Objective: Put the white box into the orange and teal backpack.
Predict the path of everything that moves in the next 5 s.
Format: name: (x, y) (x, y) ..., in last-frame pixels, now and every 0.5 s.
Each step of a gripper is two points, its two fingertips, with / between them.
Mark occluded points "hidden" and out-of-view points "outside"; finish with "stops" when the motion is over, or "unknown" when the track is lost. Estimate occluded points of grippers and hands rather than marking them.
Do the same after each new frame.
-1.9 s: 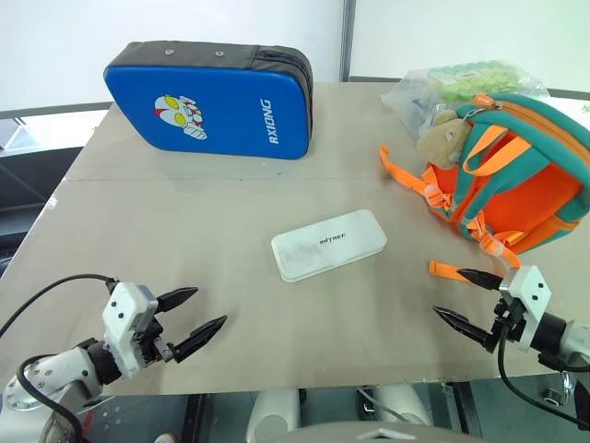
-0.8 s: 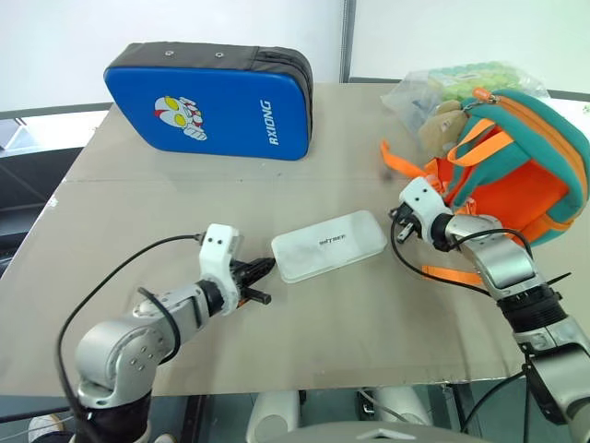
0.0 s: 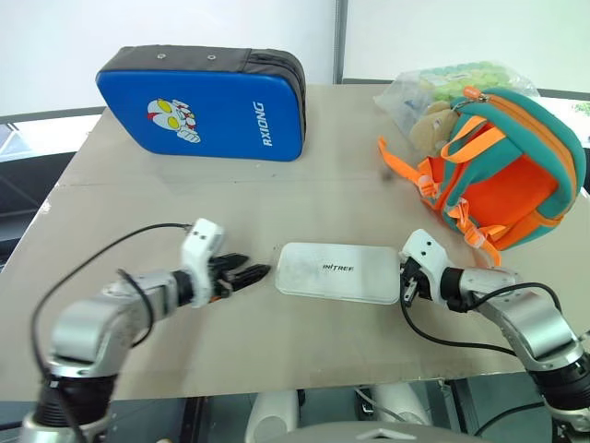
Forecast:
white plastic box: (338, 273) (347, 277) (337, 260) (330, 250) (329, 243) (316, 209) (303, 115) (309, 82) (309, 100) (309, 117) (297, 130)
orange and teal backpack: (505, 168) (513, 171) (513, 171) (512, 171) (508, 170) (503, 166) (443, 178) (406, 190) (409, 191) stops
beige plush zipper charm: (435, 129) (447, 131) (445, 132) (444, 132) (442, 130) (438, 129) (367, 161) (321, 187) (324, 190) (328, 192) (325, 187)
left gripper: (271, 267)/(250, 258) (269, 272)/(261, 269) (300, 261)/(290, 264) (319, 256)/(309, 261) (320, 250)/(311, 256) (308, 218)/(302, 225) (292, 135)/(285, 143) (291, 113)/(283, 117) (291, 129)/(283, 129) (290, 145)/(282, 142) (280, 155)/(273, 150)
right gripper: (395, 271)/(398, 267) (424, 282)/(428, 278) (402, 267)/(404, 262) (405, 230)/(416, 217) (428, 181)/(436, 177) (432, 157)/(440, 157) (386, 190)/(396, 188) (357, 222)/(368, 218) (363, 221)/(374, 218) (370, 221)/(380, 217) (376, 215)/(386, 211)

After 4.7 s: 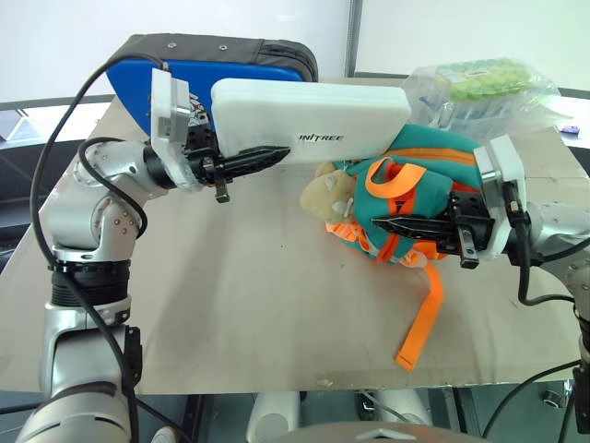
white plastic box: (309, 121) (289, 136) (269, 150) hidden hidden hidden hidden hidden hidden hidden hidden
orange and teal backpack: (411, 193) (414, 190) (416, 187) (426, 192) (441, 199) (450, 203) (434, 202) (429, 203) (430, 204) (430, 206) (419, 197)
beige plush zipper charm: (328, 193) (322, 183) (316, 174) (322, 183) (331, 201) (341, 219) (321, 196) (318, 182) (326, 178) (334, 174) (310, 191)
left gripper: (290, 149)/(282, 144) (273, 159)/(266, 153) (256, 169)/(250, 162) (295, 177)/(288, 170) (357, 180)/(351, 175) (400, 193)/(391, 184) (323, 205)/(314, 188) (296, 203)/(291, 186) (320, 193)/(314, 181) (344, 182)/(337, 176) (319, 198)/(313, 195)
right gripper: (372, 221)/(382, 217) (379, 211)/(389, 207) (386, 200)/(397, 198) (387, 195)/(398, 193) (386, 190)/(398, 188) (384, 180)/(396, 179) (372, 198)/(383, 197) (369, 208)/(380, 207) (372, 213)/(382, 211) (375, 217)/(385, 214) (389, 170)/(400, 168)

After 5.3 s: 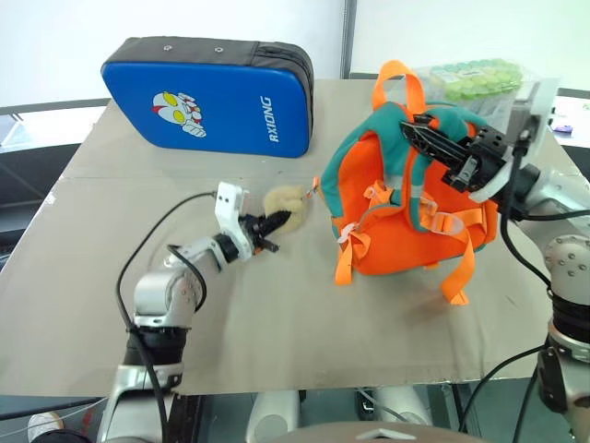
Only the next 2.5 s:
orange and teal backpack: (408, 188) (415, 176) (413, 159) (409, 157) (397, 156) (392, 155)
beige plush zipper charm: (285, 208) (296, 214) (291, 187) (297, 192) (305, 191) (301, 179)
left gripper: (291, 213)/(285, 212) (302, 218)/(296, 218) (297, 194)/(289, 194) (299, 209)/(278, 201) (291, 245)/(265, 226) (277, 265)/(254, 242)
right gripper: (400, 124)/(411, 123) (413, 85)/(424, 85) (430, 68)/(442, 68) (412, 125)/(443, 105) (406, 202)/(441, 165) (419, 251)/(442, 213)

